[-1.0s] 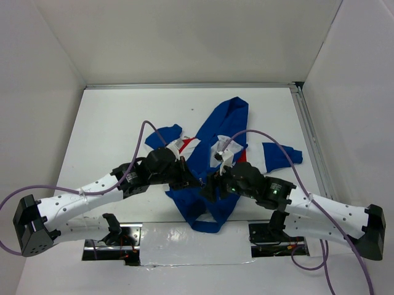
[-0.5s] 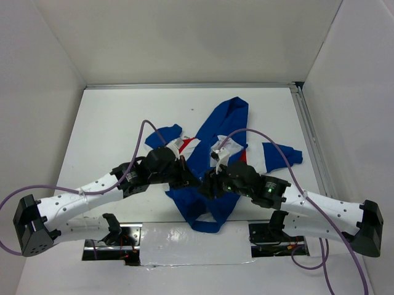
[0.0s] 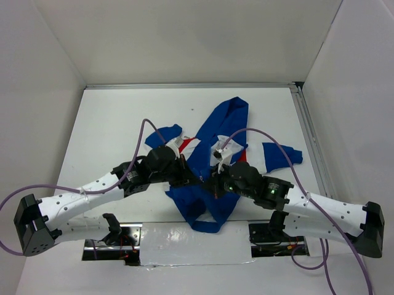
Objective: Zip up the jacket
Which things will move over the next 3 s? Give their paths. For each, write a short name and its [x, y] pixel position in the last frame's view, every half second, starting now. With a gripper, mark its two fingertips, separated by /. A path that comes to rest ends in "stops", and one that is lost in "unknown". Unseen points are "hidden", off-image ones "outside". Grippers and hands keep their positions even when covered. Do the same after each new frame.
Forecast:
blue, white and red hooded jacket: [217, 162] [217, 162] [217, 163] [217, 163] [217, 163] [219, 154] [219, 151]
robot's left gripper: [200, 182]/[200, 182] [201, 182]/[201, 182] [203, 185]/[203, 185] [202, 195]/[202, 195] [189, 224]/[189, 224] [189, 216]/[201, 216] [165, 197]/[184, 192]
robot's right gripper: [201, 185]/[201, 185] [203, 185]/[203, 185] [203, 183]/[203, 183] [202, 175]/[202, 175] [210, 143]/[210, 143] [207, 98]/[214, 105] [241, 83]/[257, 91]

